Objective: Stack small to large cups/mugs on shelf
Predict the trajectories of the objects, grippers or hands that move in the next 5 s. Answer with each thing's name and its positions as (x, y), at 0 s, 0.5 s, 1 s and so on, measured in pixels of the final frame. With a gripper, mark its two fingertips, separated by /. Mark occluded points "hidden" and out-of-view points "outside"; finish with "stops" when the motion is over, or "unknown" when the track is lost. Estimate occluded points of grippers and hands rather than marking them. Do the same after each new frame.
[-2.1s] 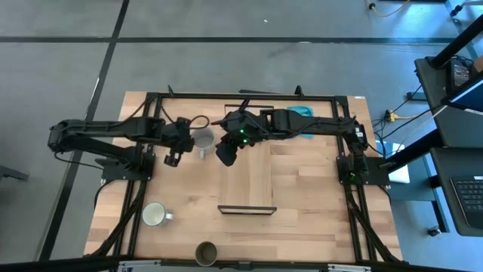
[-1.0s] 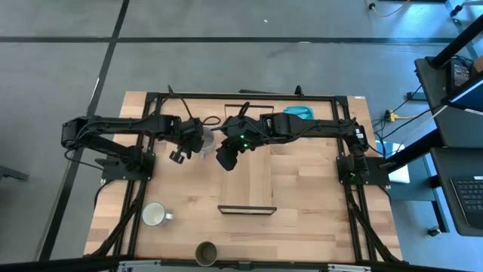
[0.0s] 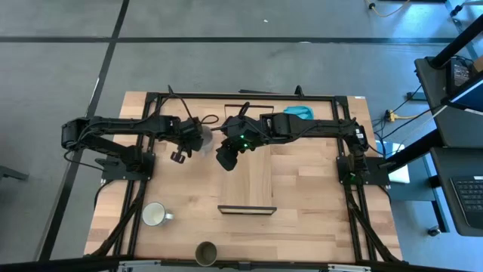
grey mug: (202, 139) (206, 139) (210, 138) (218, 139) (240, 145) (249, 148) stops
robot's left gripper: (196, 143)/(195, 146) (197, 147)/(197, 147) (203, 141)/(203, 141) (216, 149)/(216, 149) (238, 155)/(239, 155) (245, 157)/(245, 157) (247, 155)/(247, 156) (250, 156)/(251, 158) (253, 155)/(254, 158) (248, 149)/(249, 152) (233, 166)/(233, 166)
robot's right gripper: (217, 152)/(222, 145) (217, 149)/(222, 142) (222, 123)/(229, 116) (257, 105)/(266, 100) (272, 101)/(282, 98) (284, 96)/(295, 93) (282, 101)/(292, 97) stops

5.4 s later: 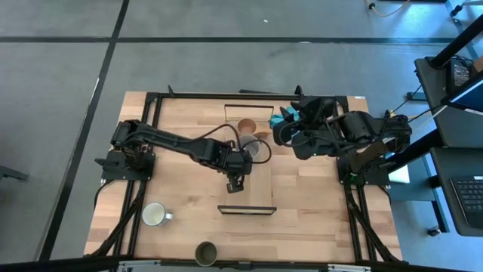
robot's left gripper: (241, 170)/(241, 170) (244, 170)/(244, 170) (256, 164)/(256, 164) (256, 151)/(256, 151) (249, 141)/(249, 141) (246, 150)/(246, 150) (245, 151)/(245, 151) (244, 149)/(244, 149) stops
robot's right gripper: (281, 109)/(290, 104) (281, 111)/(290, 106) (282, 111)/(291, 106) (282, 111)/(292, 106) (272, 138)/(280, 134) (275, 158)/(276, 158) (260, 178)/(260, 178) (254, 176)/(254, 176) (255, 168)/(255, 168) (255, 169)/(255, 169) (255, 174)/(255, 174)

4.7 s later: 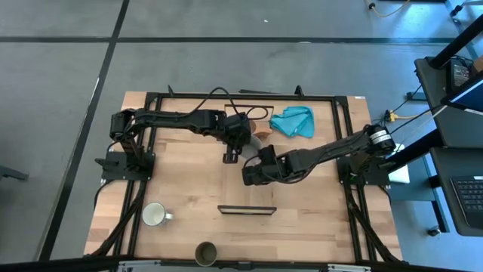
robot's left gripper: (243, 146)/(243, 146) (242, 146)/(242, 146) (242, 152)/(242, 152) (242, 155)/(242, 155) (245, 154)/(245, 154) (245, 154)/(245, 154) (245, 154)/(245, 154) (244, 146)/(244, 147) (210, 149)/(210, 152) (189, 160)/(189, 163) (156, 186)/(156, 189)
robot's right gripper: (255, 173)/(255, 173) (256, 173)/(256, 173) (260, 168)/(260, 168) (261, 164)/(261, 164) (262, 161)/(262, 161) (263, 157)/(263, 157) (263, 155)/(263, 155) (259, 154)/(264, 153) (251, 152)/(259, 149) (249, 154)/(256, 149) (247, 158)/(254, 153)

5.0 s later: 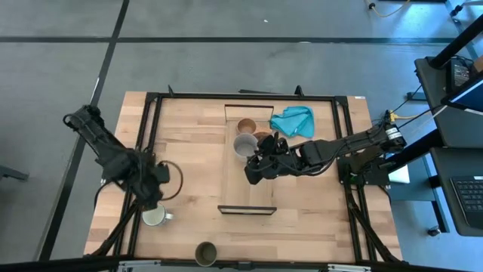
white mug: (155, 215) (155, 215) (155, 215) (155, 215) (155, 214) (155, 214) (156, 213) (157, 212) (170, 200) (190, 171) (214, 166)
robot's left gripper: (156, 186)/(156, 189) (150, 201)/(150, 205) (149, 199)/(149, 206) (151, 201)/(151, 208) (152, 202)/(153, 208) (151, 203)/(151, 210) (152, 207)/(152, 207) (154, 206)/(154, 206) (166, 192)/(166, 192) (184, 162)/(184, 163) (209, 155)/(209, 155)
robot's right gripper: (247, 158)/(254, 153) (247, 156)/(254, 151) (246, 154)/(253, 149) (247, 154)/(253, 148) (246, 152)/(254, 147) (246, 151)/(253, 146) (246, 150)/(253, 145) (246, 151)/(253, 146) (248, 155)/(255, 150) (268, 136)/(276, 131) (289, 129)/(297, 126)

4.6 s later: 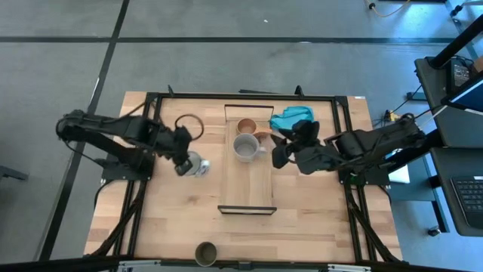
white mug: (194, 165) (219, 166) (226, 166) (228, 168) (232, 170) (241, 170) (245, 169) stops
robot's left gripper: (189, 157)/(189, 157) (213, 156)/(213, 156) (224, 157)/(225, 157) (224, 158)/(224, 159) (228, 158)/(229, 159) (236, 160)/(236, 161) (239, 159)/(239, 160) stops
robot's right gripper: (271, 135)/(279, 130) (292, 129)/(301, 126) (299, 131)/(307, 127) (283, 146)/(288, 140) (281, 167)/(283, 156) (303, 161)/(302, 153) (310, 157)/(308, 148) (310, 157)/(308, 148) (310, 158)/(308, 149) (310, 158)/(308, 149) (302, 167)/(301, 159)

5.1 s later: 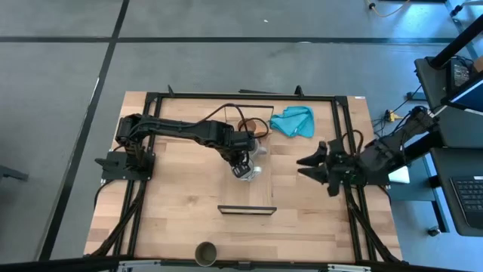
robot's right gripper: (298, 171)/(297, 163) (284, 178)/(286, 174) (272, 183)/(276, 178) (265, 182)/(269, 179) (264, 182)/(265, 181) (264, 178)/(264, 178) stops

